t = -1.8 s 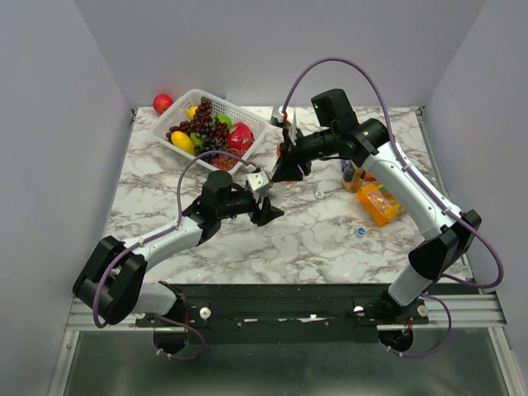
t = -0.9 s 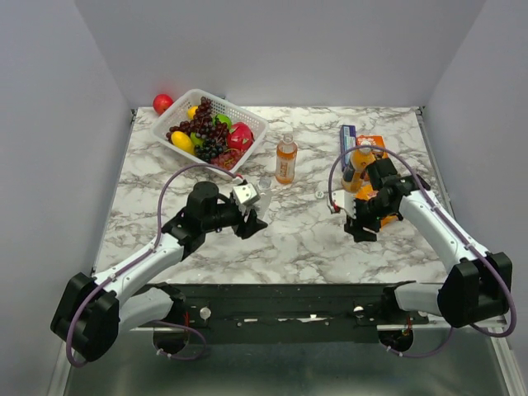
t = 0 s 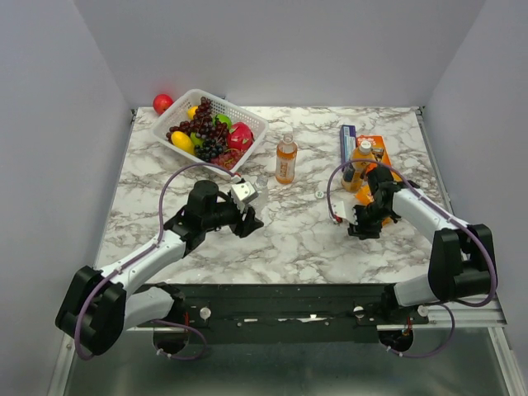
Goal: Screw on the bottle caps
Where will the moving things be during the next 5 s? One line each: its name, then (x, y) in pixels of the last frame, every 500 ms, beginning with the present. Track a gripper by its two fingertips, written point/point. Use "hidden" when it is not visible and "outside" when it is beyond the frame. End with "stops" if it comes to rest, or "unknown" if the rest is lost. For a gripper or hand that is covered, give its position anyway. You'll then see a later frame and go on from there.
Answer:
clear plastic bottle: (258, 201) (258, 201) (258, 201) (265, 213) (272, 224) (273, 226) (274, 224) (274, 224) (277, 221) (276, 217) (276, 213)
blue and white bottle cap: hidden hidden hidden hidden (327, 210) (313, 219) (306, 216) (304, 213) (303, 205) hidden hidden
robot's left gripper: (256, 210)/(264, 223) (255, 210)/(264, 223) (255, 210)/(264, 223) (264, 217)/(270, 232) (284, 225)/(284, 242) (284, 229)/(284, 246) (285, 226)/(286, 244) (285, 227)/(287, 244) (286, 221)/(290, 238) (280, 218)/(287, 233) (279, 213)/(287, 227)
robot's right gripper: (361, 238)/(358, 225) (361, 238)/(359, 227) (361, 236)/(360, 228) (352, 212)/(351, 204) (325, 216)/(322, 207) (313, 223)/(309, 214) (309, 218)/(306, 209) (307, 218)/(304, 209) (303, 211)/(301, 202) (294, 201)/(294, 193) (288, 194)/(290, 187)

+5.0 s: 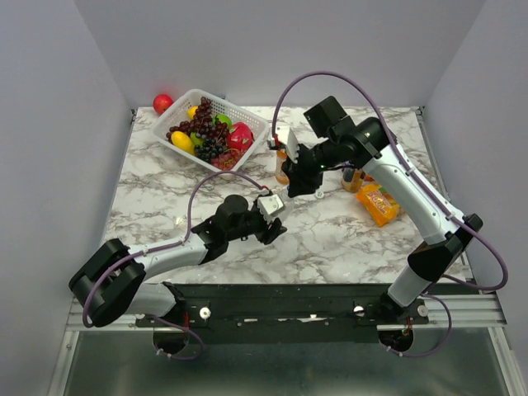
robot's left gripper: (278, 213)/(287, 227) (277, 208)/(287, 221) (278, 208)/(288, 221) (282, 207)/(291, 220) (282, 208)/(290, 223) (281, 209)/(290, 223) (282, 207)/(291, 221) (284, 206)/(293, 220) (285, 205)/(294, 220) (286, 206)/(295, 221) (277, 215)/(283, 230)
robot's right gripper: (289, 195)/(290, 187) (287, 189)/(290, 183) (288, 186)/(292, 181) (292, 187)/(294, 179) (295, 192)/(296, 184) (290, 190)/(291, 183) (289, 191)/(291, 180) (289, 191)/(293, 177) (288, 191)/(292, 175) (286, 188)/(288, 168) (308, 203)/(298, 180)

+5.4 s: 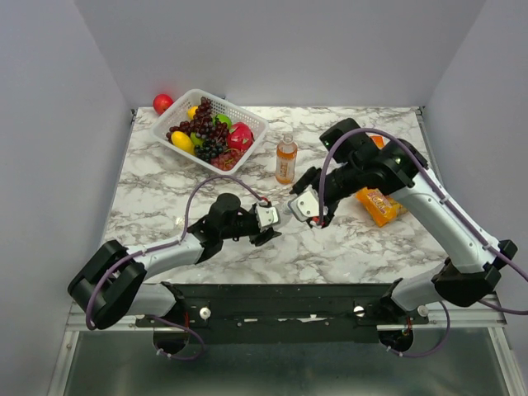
clear plastic bottle: (268, 219) (267, 219) (267, 219) (267, 221) (267, 221) (266, 223) (265, 216) (265, 204) stops
robot's left gripper: (277, 216)/(281, 233) (279, 213)/(283, 230) (279, 215)/(282, 231) (280, 215)/(283, 232) (280, 217)/(283, 233) (277, 213)/(281, 230) (274, 204)/(281, 221) (264, 198)/(275, 211) (269, 194)/(279, 208) (268, 205)/(271, 222) (271, 208)/(271, 225)
robot's right gripper: (303, 213)/(290, 194) (303, 218)/(290, 201) (300, 217)/(289, 203) (300, 216)/(291, 204) (298, 215)/(292, 207) (291, 215)/(286, 206) (287, 206)/(284, 198) (279, 184)/(283, 180) (276, 160)/(288, 146) (313, 209)/(307, 184) (306, 212)/(294, 191)

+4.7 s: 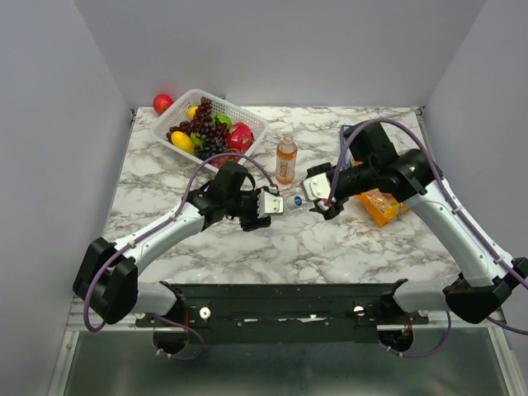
clear plastic bottle: (263, 206) (264, 205) (264, 205) (256, 191) (249, 177) (257, 203) (258, 203) (256, 198) (249, 179) (261, 178) (261, 201)
blue and white bottle cap: (296, 201) (298, 201) (296, 202) (283, 179) (279, 172) (290, 199) (294, 202) (291, 198) (283, 175) (294, 174) (296, 194)
robot's left gripper: (270, 208)/(270, 225) (272, 208)/(271, 225) (273, 208)/(271, 225) (256, 192)/(263, 208) (232, 165)/(240, 178) (252, 195)/(253, 213) (263, 200)/(261, 218) (263, 199)/(262, 217) (237, 159)/(244, 172) (245, 162)/(250, 177) (257, 197)/(259, 215)
robot's right gripper: (309, 209)/(300, 185) (305, 213)/(294, 194) (300, 210)/(293, 199) (285, 187)/(285, 179) (277, 169)/(281, 169) (314, 206)/(310, 182) (298, 210)/(290, 189) (292, 202)/(290, 195) (283, 175)/(285, 173) (289, 150)/(292, 140) (306, 208)/(300, 188)

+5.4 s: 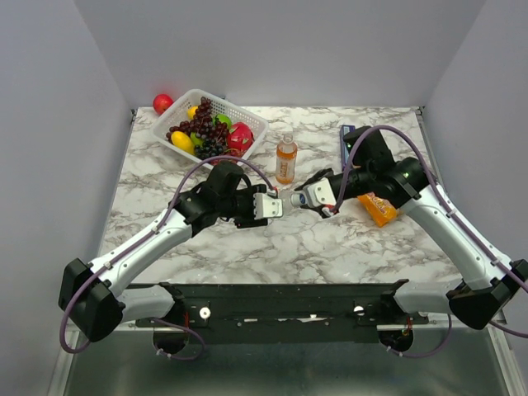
clear plastic bottle: (263, 204) (264, 198) (263, 194) (262, 187) (269, 183) (274, 179) (310, 183) (344, 195) (354, 203) stops
blue and white bottle cap: (299, 199) (292, 185) (287, 174) (278, 162) (279, 157) (280, 152) (316, 156) (347, 170) (359, 178) (362, 182) (362, 184)
robot's left gripper: (264, 202)/(264, 220) (261, 198)/(266, 215) (248, 184)/(259, 197) (262, 185)/(274, 198) (270, 185)/(282, 199) (274, 185)/(286, 199) (253, 189)/(272, 210) (251, 190)/(270, 211) (251, 191)/(270, 212) (251, 192)/(270, 213) (255, 189)/(273, 210)
robot's right gripper: (300, 206)/(295, 191) (286, 189)/(285, 182) (279, 168)/(280, 167) (283, 155)/(289, 141) (280, 159)/(282, 142) (275, 157)/(275, 153) (311, 160)/(314, 154) (345, 174)/(350, 170) (355, 184)/(360, 180) (355, 185)/(364, 178) (354, 186)/(367, 177)

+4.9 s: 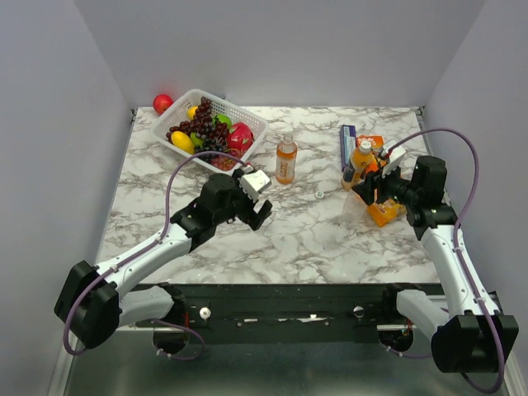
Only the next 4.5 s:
orange-labelled bottle: (285, 160) (285, 160) (303, 153) (316, 162) (318, 165) (320, 167) (319, 170) (306, 175) (284, 190) (268, 203)
robot's left gripper: (253, 191)/(271, 212) (266, 175)/(285, 194) (282, 151)/(302, 166) (284, 134)/(303, 149) (292, 126)/(296, 149) (303, 149)/(303, 171) (301, 159)/(298, 180) (285, 170)/(284, 185) (252, 199)/(259, 212) (246, 209)/(260, 222)
robot's right gripper: (354, 186)/(367, 177) (358, 167)/(378, 154) (364, 161)/(386, 147) (362, 161)/(384, 148) (359, 158)/(379, 146) (358, 159)/(378, 147) stops

